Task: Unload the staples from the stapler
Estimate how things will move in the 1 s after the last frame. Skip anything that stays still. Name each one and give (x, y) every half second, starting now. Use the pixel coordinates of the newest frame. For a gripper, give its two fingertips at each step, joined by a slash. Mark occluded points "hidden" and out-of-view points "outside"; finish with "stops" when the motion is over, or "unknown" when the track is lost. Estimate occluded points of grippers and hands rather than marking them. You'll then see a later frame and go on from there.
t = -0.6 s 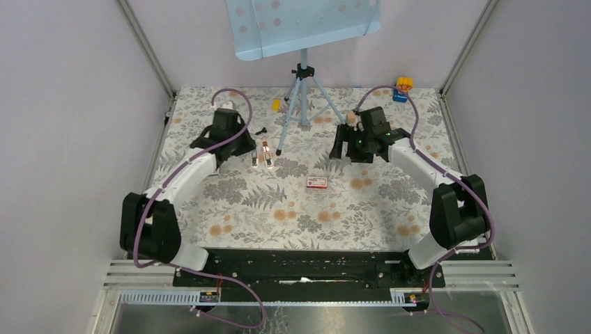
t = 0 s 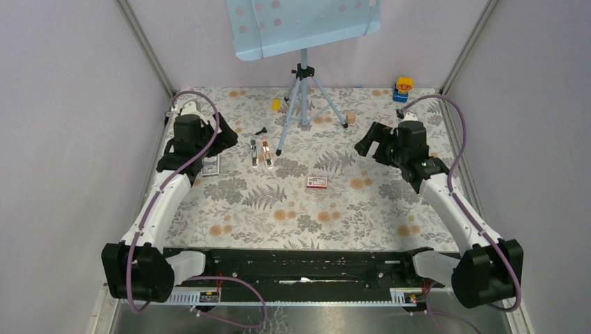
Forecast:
robot's right gripper: (356, 146)/(378, 153) (368, 144)/(390, 151) (373, 145)/(397, 151)

